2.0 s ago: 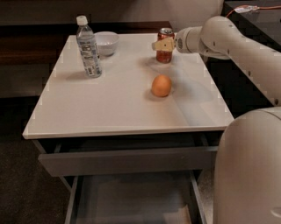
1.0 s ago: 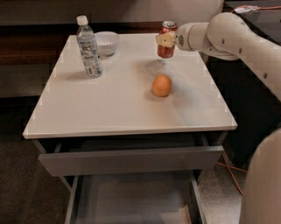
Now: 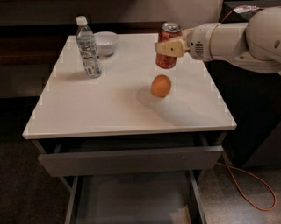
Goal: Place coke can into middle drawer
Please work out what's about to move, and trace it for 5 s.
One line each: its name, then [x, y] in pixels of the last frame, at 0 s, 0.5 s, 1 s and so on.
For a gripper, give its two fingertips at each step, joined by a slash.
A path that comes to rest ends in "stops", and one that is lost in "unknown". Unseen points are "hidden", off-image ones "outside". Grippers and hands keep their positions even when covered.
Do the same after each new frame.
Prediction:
red coke can: [168, 45] [168, 51] [166, 63] [165, 65] [166, 80] [167, 102] [168, 124] [167, 136] [166, 141] [161, 154] [154, 169]
robot gripper: [156, 47]/[162, 38] [155, 54]/[162, 42] [152, 67]/[159, 53] [152, 69]/[160, 54] [152, 86]/[161, 68] [154, 110]/[163, 88] [155, 134]/[164, 109] [156, 148]/[163, 122] [156, 154]/[162, 127] [151, 168]/[156, 140] [146, 185]/[148, 154]

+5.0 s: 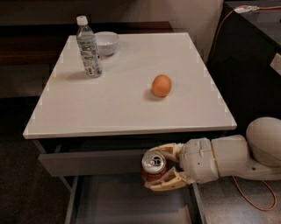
red coke can: [154, 169] [149, 182] [148, 189] [147, 195] [146, 197] [145, 199] [145, 203] [143, 202] [143, 200] [141, 197] [139, 194]
robot gripper: [146, 185]/[148, 154] [142, 198]/[144, 168] [141, 205]/[143, 175] [139, 209]/[141, 182] [139, 211]/[141, 185] [139, 214]/[141, 188] [139, 217]/[141, 192] [136, 214]/[140, 191] [135, 211]/[140, 190] [133, 207]/[139, 187] [131, 203]/[137, 185]

